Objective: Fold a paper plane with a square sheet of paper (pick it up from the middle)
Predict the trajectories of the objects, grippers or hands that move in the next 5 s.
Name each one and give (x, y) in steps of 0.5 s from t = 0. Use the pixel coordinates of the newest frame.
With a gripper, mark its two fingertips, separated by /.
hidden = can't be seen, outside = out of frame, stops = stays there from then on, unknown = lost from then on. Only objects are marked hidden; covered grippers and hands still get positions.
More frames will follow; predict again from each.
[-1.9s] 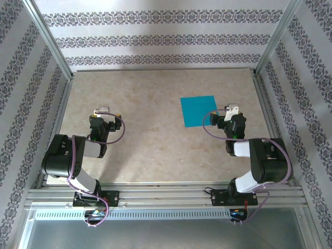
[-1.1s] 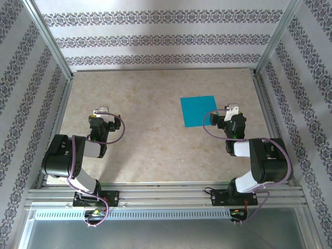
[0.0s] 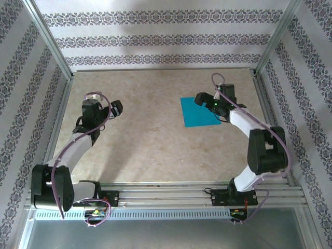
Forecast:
teal paper sheet: (200, 111) (200, 111) (196, 115) (169, 131) (157, 136) (157, 136) (157, 136) (157, 136) (159, 134) (168, 126) (165, 134)
robot's left gripper: (102, 108)/(118, 103) (109, 112)/(124, 105) (113, 114)/(127, 108) (114, 116)/(127, 109) (129, 125)/(144, 118) (147, 133)/(162, 130) (151, 136)/(165, 133) (151, 136)/(163, 134) (152, 136)/(160, 135) (162, 125)/(167, 123) (160, 134)/(164, 132)
robot's right gripper: (197, 99)/(210, 106) (192, 101)/(204, 108) (191, 110)/(204, 116) (157, 127)/(170, 134) (166, 115)/(178, 124) (192, 117)/(207, 124) (195, 118)/(211, 126) (195, 118)/(211, 126) (195, 118)/(211, 126) (191, 114)/(205, 121) (175, 122)/(183, 125)

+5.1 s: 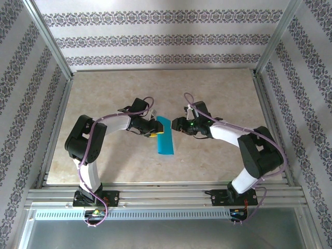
robot's left gripper: (159, 134)/(163, 132) (155, 135)/(160, 133) (153, 136)/(159, 134) (150, 138)/(160, 135) (149, 139)/(155, 138) (148, 140)/(155, 137) (148, 140)/(155, 137) (148, 140)/(155, 138) (147, 140)/(155, 138) (147, 140)/(155, 138) (145, 129)/(153, 126)
robot's right gripper: (172, 126)/(178, 129) (165, 130)/(168, 131) (165, 133)/(166, 133) (164, 132)/(166, 133) (167, 125)/(171, 127) (169, 125)/(173, 127) (168, 126)/(172, 128) (165, 129)/(167, 130) (164, 131)/(166, 132) (164, 133)/(166, 134) (166, 134)/(167, 134)

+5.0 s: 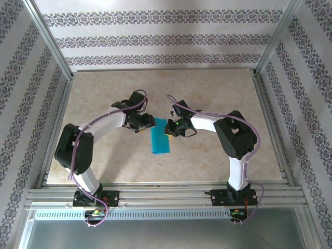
robot's left gripper: (145, 130)/(153, 127) (159, 132)/(161, 131) (154, 137)/(155, 137) (153, 137)/(154, 137) (153, 134)/(154, 134) (151, 143)/(152, 143) (155, 144)/(155, 144) (151, 153)/(152, 152) (150, 140)/(150, 140) (150, 145)/(150, 145) (148, 143)/(149, 143)

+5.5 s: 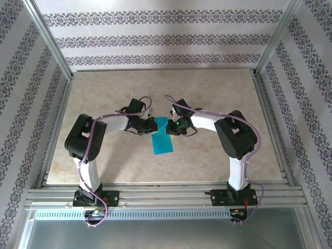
robot's left gripper: (158, 131)/(158, 131) (153, 129)/(153, 129) (145, 124)/(145, 124) (155, 123)/(155, 123) (148, 119)/(148, 119) (156, 128)/(156, 128) (157, 138)/(157, 138) (159, 133)/(159, 133) (158, 136)/(158, 136) (158, 136)/(158, 136) (158, 143)/(158, 143)
robot's right gripper: (168, 134)/(169, 134) (169, 134)/(170, 134) (169, 134)/(170, 134) (169, 134)/(170, 134) (169, 133)/(170, 134) (169, 133)/(170, 134) (169, 133)/(169, 133) (170, 130)/(171, 130) (164, 127)/(165, 128) stops

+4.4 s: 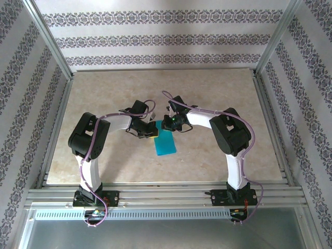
robot's left gripper: (158, 136)/(158, 136) (158, 141)/(158, 141) (157, 145)/(157, 144) (157, 149)/(158, 149) (156, 153)/(156, 153) (155, 137)/(155, 137) (158, 135)/(158, 135) (157, 138)/(157, 138) stops
robot's right gripper: (163, 129)/(164, 129) (163, 128)/(164, 128) (163, 128)/(164, 128) (164, 127)/(165, 128) (164, 127)/(165, 127) (162, 124)/(166, 125) (176, 127)/(181, 130) (172, 137)/(177, 141) (171, 142)/(176, 145) (170, 139)/(173, 141) (168, 138)/(172, 140)

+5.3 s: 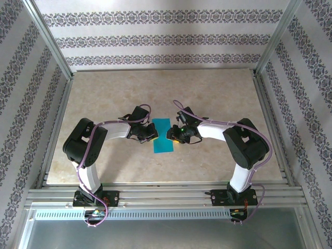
robot's left gripper: (157, 138)/(157, 138) (157, 138)/(157, 138) (157, 138)/(157, 138) (157, 138)/(157, 138) (157, 138)/(157, 138) (160, 134)/(162, 133) stops
robot's right gripper: (168, 138)/(173, 140) (166, 139)/(170, 141) (169, 146)/(171, 147) (169, 145)/(171, 146) (170, 148)/(170, 148) (175, 147)/(175, 147) (175, 147)/(175, 147) (169, 142)/(169, 142) (164, 139)/(164, 139) stops

